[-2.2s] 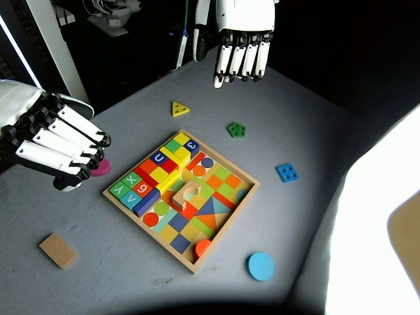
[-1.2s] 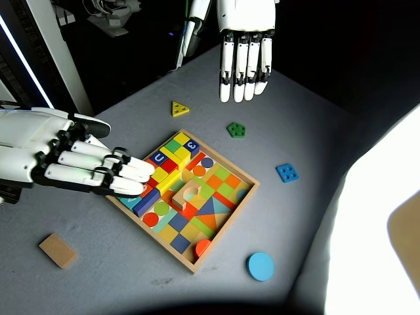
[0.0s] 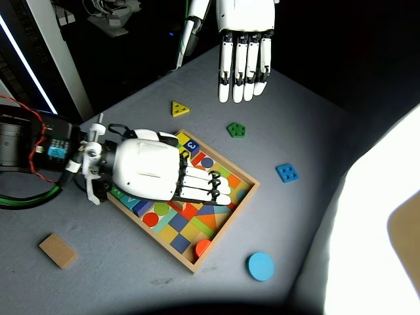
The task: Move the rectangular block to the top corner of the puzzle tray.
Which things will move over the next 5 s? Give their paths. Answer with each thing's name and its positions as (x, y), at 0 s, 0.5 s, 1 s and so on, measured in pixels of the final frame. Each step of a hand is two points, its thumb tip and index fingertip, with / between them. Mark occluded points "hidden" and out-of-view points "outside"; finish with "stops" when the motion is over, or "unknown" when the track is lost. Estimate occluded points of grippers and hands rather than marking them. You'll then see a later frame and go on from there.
wooden rectangular block with arch cutout: (186, 195) (186, 195) (186, 195) (186, 195) (186, 196) (184, 198) (186, 198) (187, 198) (187, 198) (183, 207) (181, 219)
left robot hand: (177, 158)/(217, 177) (186, 164)/(217, 178) (181, 169)/(209, 179) (178, 176)/(201, 186) (177, 180)/(198, 188) (176, 182)/(196, 190) (175, 182)/(196, 189) (175, 182)/(195, 189) (174, 182)/(194, 189) (170, 190)/(190, 198) (167, 202)/(188, 210)

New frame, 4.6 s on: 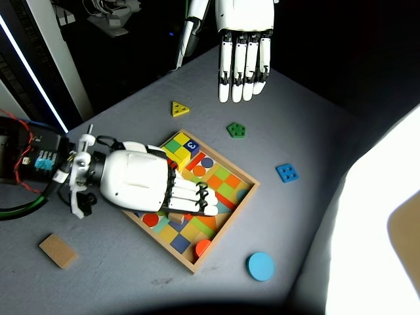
wooden rectangular block with arch cutout: (182, 209) (180, 222) (187, 231) (194, 241) hidden hidden hidden hidden hidden (196, 243) (197, 245)
left robot hand: (169, 192)/(189, 200) (167, 204)/(188, 213) (173, 213)/(194, 222) (180, 223)/(201, 232) (184, 226)/(205, 235) (187, 227)/(208, 237) (181, 227)/(203, 237) (173, 227)/(195, 236) (173, 227)/(195, 236) (174, 227)/(196, 237) (175, 225)/(203, 242)

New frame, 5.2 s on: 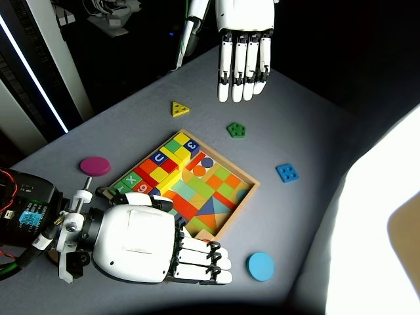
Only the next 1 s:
left robot hand: (176, 223)/(207, 245) (175, 220)/(217, 251) (101, 179)/(155, 231)

